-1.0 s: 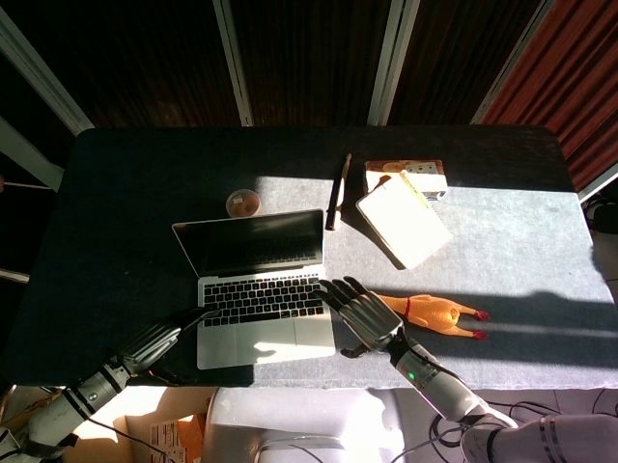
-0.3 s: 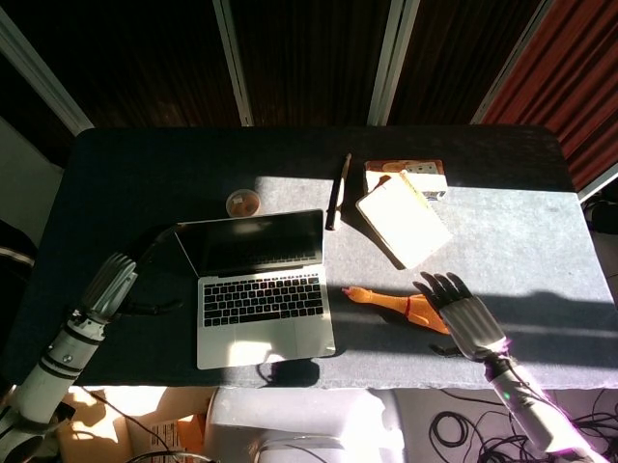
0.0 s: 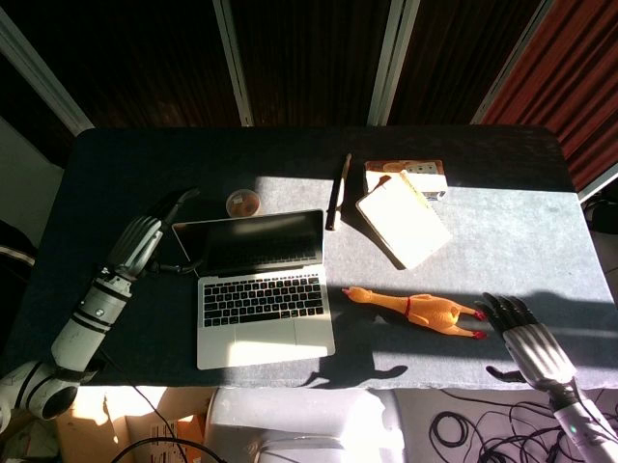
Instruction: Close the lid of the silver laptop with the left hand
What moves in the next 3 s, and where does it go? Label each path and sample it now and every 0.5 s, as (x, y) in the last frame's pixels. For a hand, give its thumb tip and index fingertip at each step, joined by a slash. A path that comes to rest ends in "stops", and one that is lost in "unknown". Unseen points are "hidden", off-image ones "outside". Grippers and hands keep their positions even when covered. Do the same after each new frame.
silver laptop: (260, 288) (260, 288) (262, 295) (265, 317) (266, 326) stops
left robot hand: (202, 260)/(198, 191) (226, 253)/(230, 193) (226, 258)/(238, 200) (227, 309)/(244, 258) (229, 360)/(248, 314) (228, 380)/(247, 335) (231, 388)/(251, 343)
right robot hand: (487, 368)/(476, 303) (501, 380)/(491, 312) (507, 378)/(498, 310) (512, 378)/(506, 309) (514, 379)/(509, 309) stops

